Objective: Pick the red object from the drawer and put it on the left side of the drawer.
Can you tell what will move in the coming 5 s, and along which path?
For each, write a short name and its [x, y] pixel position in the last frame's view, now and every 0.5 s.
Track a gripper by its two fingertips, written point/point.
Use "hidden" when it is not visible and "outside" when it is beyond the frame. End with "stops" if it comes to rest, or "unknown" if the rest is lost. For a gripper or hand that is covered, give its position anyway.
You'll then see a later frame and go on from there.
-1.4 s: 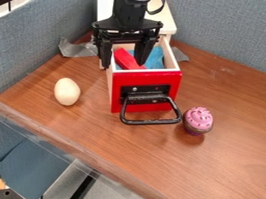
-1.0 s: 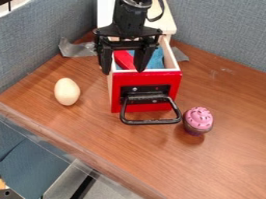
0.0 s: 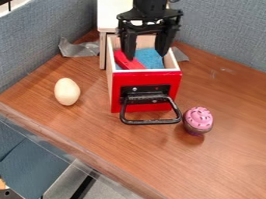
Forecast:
red rectangular block: [131, 62] [131, 62] [131, 62] [131, 62] [131, 62] [131, 62] [131, 62] [133, 62] [134, 61] [130, 57] [127, 53]
black robot gripper: [130, 60]/[162, 56] [133, 60]/[164, 55] [129, 65]/[158, 58] [129, 66]/[158, 57] [125, 69]/[153, 61] [123, 73]/[149, 65] [122, 76]/[148, 68] [125, 74]/[146, 67] [126, 70]/[142, 63] [122, 64]/[139, 57] [118, 58]/[136, 50]

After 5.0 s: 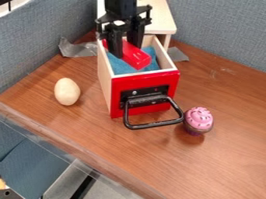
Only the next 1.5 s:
red rectangular block: [127, 53] [110, 62] [93, 71] [79, 78]
black robot gripper: [118, 58]/[136, 50] [100, 67]/[119, 60] [81, 76]/[102, 70] [66, 84]/[88, 78]

